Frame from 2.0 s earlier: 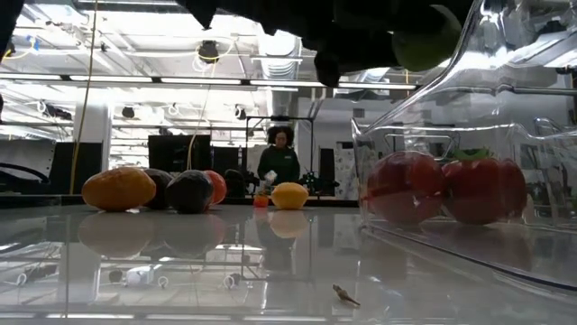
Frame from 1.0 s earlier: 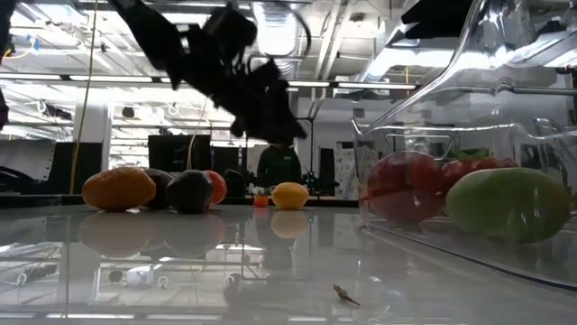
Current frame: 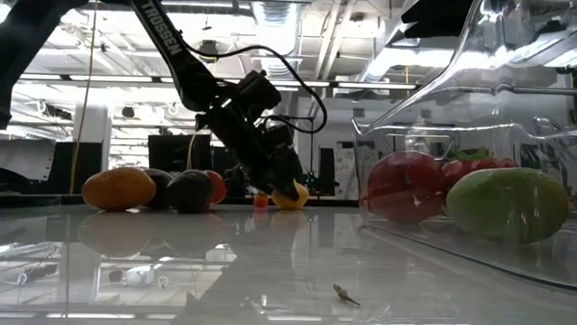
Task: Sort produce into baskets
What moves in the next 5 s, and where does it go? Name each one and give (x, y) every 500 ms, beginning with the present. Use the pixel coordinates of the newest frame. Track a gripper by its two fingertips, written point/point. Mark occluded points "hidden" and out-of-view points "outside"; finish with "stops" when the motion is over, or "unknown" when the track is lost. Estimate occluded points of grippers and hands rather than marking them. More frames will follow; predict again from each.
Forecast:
yellow lemon: (289, 196) (307, 120) (395, 46) (554, 170) (559, 192) stops
long dark brown produce: hidden hidden hidden hidden hidden hidden hidden hidden (368, 164) (403, 97) (504, 62)
robot's left gripper: (283, 198)/(296, 200) (308, 117)/(312, 104) (373, 34)/(382, 7) (390, 57)/(402, 43) (331, 148)/(328, 147) (350, 178)/(349, 182) (369, 180)/(371, 185) (379, 209)/(380, 217) (376, 204)/(377, 205) (385, 103)/(386, 102) (465, 85)/(467, 83)
robot's right gripper: (401, 20)/(405, 36) (401, 20)/(406, 36) (399, 15)/(404, 32) (406, 7)/(407, 26) (405, 5)/(406, 24) (403, 0)/(405, 20) (403, 3)/(404, 22) (403, 2)/(404, 21) (403, 3)/(404, 22) (405, 7)/(406, 24) outside/(418, 8)

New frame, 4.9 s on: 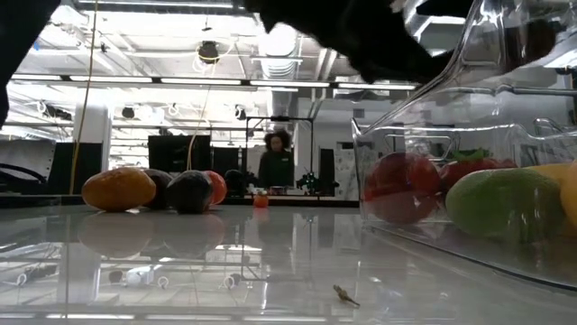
long dark brown produce: (494, 54) (546, 94) hidden hidden hidden hidden hidden hidden hidden hidden hidden
black avocado: (189, 191) (189, 191) (189, 191) (189, 191) (189, 191) (189, 191) (186, 191) (190, 182) (231, 137) (319, 86) (458, 56)
robot's left gripper: (445, 81)/(447, 79) (530, 103)/(538, 100) (522, 99)/(535, 86) (512, 97)/(519, 91) (410, 49)/(414, 43) (258, 126)/(259, 125) (205, 149)/(209, 158) (193, 184)/(195, 197) (216, 173)/(220, 175) (324, 86)/(332, 69) (482, 36)/(508, 4)
robot's right gripper: outside/(417, 10) outside/(426, 4) outside/(431, 2) outside/(436, 8) outside/(436, 8) outside/(426, 17) outside/(425, 16) outside/(425, 15) outside/(425, 15) outside/(424, 15) outside/(429, 9)

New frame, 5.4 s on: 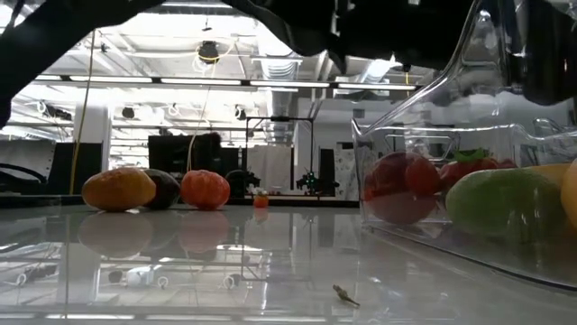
black avocado: (547, 70) (570, 112) hidden hidden hidden hidden hidden hidden hidden hidden hidden
orange-brown potato: (119, 189) (119, 189) (119, 189) (119, 189) (119, 189) (115, 189) (110, 189) (109, 189) (184, 149) (320, 86) (416, 58)
robot's left gripper: (563, 64)/outside (569, 82)/outside (541, 62)/outside (350, 69)/(363, 58) (228, 130)/(237, 128) (163, 170)/(167, 175) (131, 170)/(130, 188) (114, 195)/(114, 209) (197, 162)/(200, 160) (336, 109)/(342, 96) (432, 72)/(450, 51)
robot's right gripper: outside/(430, 8) outside/(430, 8) outside/(434, 3) outside outside outside/(441, 1) stops

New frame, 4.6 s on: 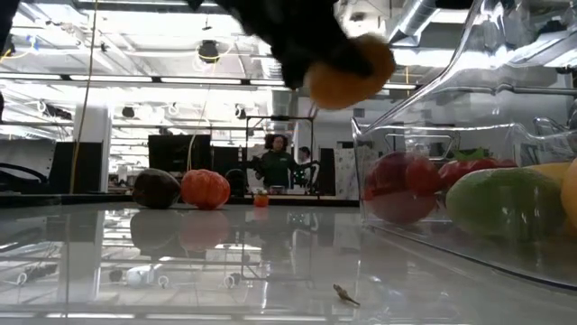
orange-brown potato: (350, 72) (433, 54) (514, 47) (532, 42) (511, 39) (460, 45) (441, 51) (441, 42) (448, 20) hidden hidden
robot's left gripper: (361, 95)/(369, 80) (444, 76)/(465, 57) (519, 66)/(553, 41) (548, 45)/outside (510, 39)/(542, 22) (461, 58)/(480, 69) (446, 49)/(462, 66) (450, 29)/(464, 50) outside/(486, 16) outside/(494, 23) (468, 16)/(486, 42)
robot's right gripper: outside/(437, 4) outside/(437, 4) outside/(437, 5) outside/(437, 4) outside outside/(461, 16) (470, 15)/(472, 46) (444, 18)/(452, 45) outside/(447, 37) outside/(449, 29) outside/(502, 38)

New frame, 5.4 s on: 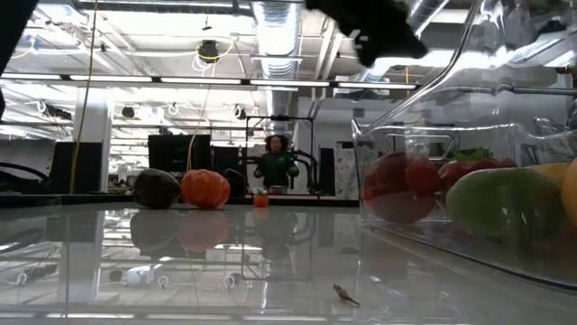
ribbed red-orange fruit: (206, 189) (206, 189) (206, 189) (203, 188) (205, 181) (253, 124) (327, 67) (423, 50) (509, 61) (546, 54) (552, 35)
robot's left gripper: (412, 30)/(425, 52) (289, 59)/(294, 69) (222, 149)/(226, 157) (218, 187)/(220, 200) (207, 198)/(208, 209) (274, 152)/(277, 154) (353, 46)/(362, 29) (455, 55)/(475, 32) (567, 57)/outside outside outside
robot's right gripper: outside outside (541, 54)/(553, 86) (535, 52)/(545, 84) (532, 50)/(542, 83) (489, 39)/(498, 65) (475, 16)/(476, 50) outside/(472, 1) outside stops

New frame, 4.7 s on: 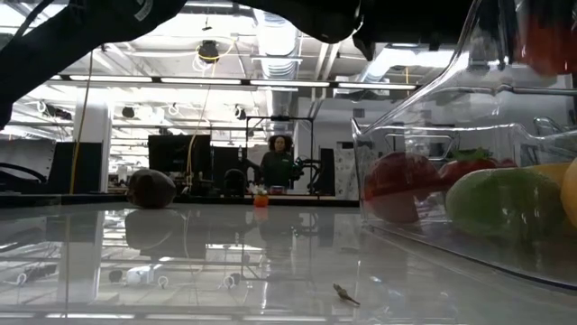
ribbed red-orange fruit: (552, 43) (552, 29) (552, 87) (553, 101) hidden hidden hidden hidden hidden hidden hidden
robot's left gripper: outside outside outside outside (569, 55)/outside (516, 85)/(555, 81) (491, 112)/(514, 113) (340, 91)/(350, 89) (270, 156)/(281, 157) (266, 185)/(281, 188) (256, 196)/(270, 200)

